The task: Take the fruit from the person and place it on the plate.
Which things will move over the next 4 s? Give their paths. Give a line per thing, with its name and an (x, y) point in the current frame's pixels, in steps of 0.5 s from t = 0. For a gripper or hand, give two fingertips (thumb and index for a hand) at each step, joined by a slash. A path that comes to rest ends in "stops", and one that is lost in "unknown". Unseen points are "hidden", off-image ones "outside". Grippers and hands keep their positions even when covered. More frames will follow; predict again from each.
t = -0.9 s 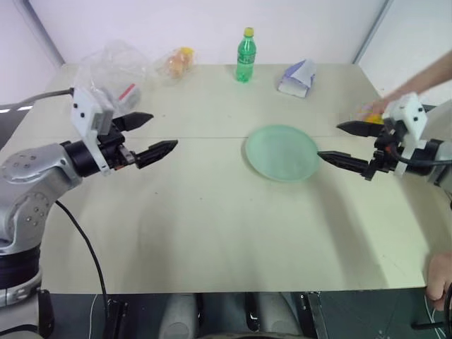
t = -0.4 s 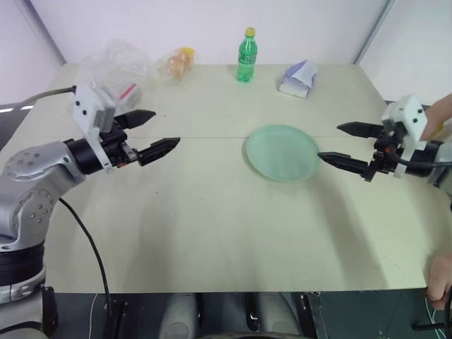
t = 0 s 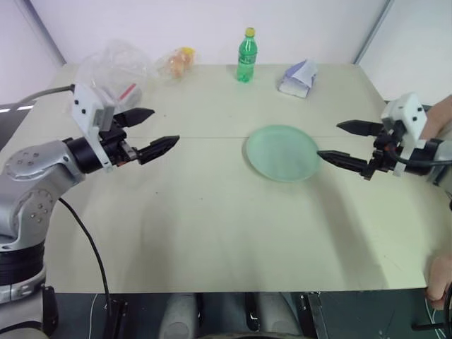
yellow banana: hidden (428, 123) (231, 62) (184, 54) (179, 57) (190, 64) (243, 83) (272, 126) (288, 147)
left gripper: (155, 111)/(179, 137) (156, 109)/(181, 135) (157, 108)/(182, 133) (167, 85)/(185, 85) (179, 70)/(198, 63) (193, 73)/(209, 68) (245, 91)/(257, 88) (272, 127)/(281, 129) (283, 132)/(294, 138)
right gripper: (336, 125)/(316, 153) (337, 124)/(316, 152) (337, 117)/(316, 145) (321, 105)/(301, 134) (315, 106)/(294, 134) (318, 110)/(296, 138) (336, 120)/(312, 148) (354, 130)/(325, 156) (358, 132)/(328, 157)
hand on the left: (420, 143)/(411, 140) (417, 124)/(408, 119) (212, 39)/(206, 34) (173, 34)/(162, 26) (170, 43)/(157, 33) (211, 37)/(194, 25) (334, 100)/(322, 91) (358, 119)/(355, 112) (355, 117)/(353, 111)
hand on the right: (432, 297)/(439, 308) (432, 297)/(439, 308) (432, 297)/(440, 309) outside outside outside (436, 302)/(442, 313) stops

